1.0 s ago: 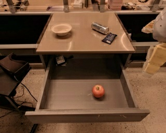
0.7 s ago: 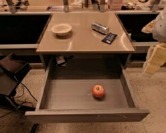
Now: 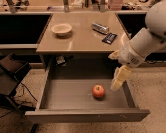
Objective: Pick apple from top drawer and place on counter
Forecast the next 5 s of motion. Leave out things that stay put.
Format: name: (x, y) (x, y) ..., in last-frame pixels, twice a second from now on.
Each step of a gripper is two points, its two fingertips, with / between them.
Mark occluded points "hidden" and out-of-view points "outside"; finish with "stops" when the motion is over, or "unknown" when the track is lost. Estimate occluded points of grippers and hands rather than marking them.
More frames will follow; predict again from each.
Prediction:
robot gripper: (114, 89)/(109, 57) (99, 95)/(95, 67) (95, 95)/(94, 68) (93, 95)/(94, 68) (91, 94)/(96, 69) (90, 95)/(97, 70) (91, 95)/(101, 73) (92, 95)/(103, 75) (93, 98)/(103, 77) (93, 95)/(99, 81) (93, 93)/(98, 83)

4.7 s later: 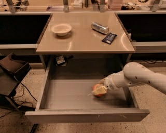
red apple: (99, 90) (99, 90) (103, 83) (110, 73) (120, 64) (128, 50) (125, 38) (118, 31) (108, 34) (102, 38) (98, 41)
robot gripper: (93, 93)/(98, 83) (94, 93)/(98, 83) (98, 86)/(102, 76) (106, 75)/(109, 66) (115, 64)/(117, 57) (123, 49)/(125, 44) (121, 36)/(123, 32) (113, 30)/(115, 26) (103, 33)/(105, 29) (97, 38)/(99, 33) (93, 41)/(96, 35)

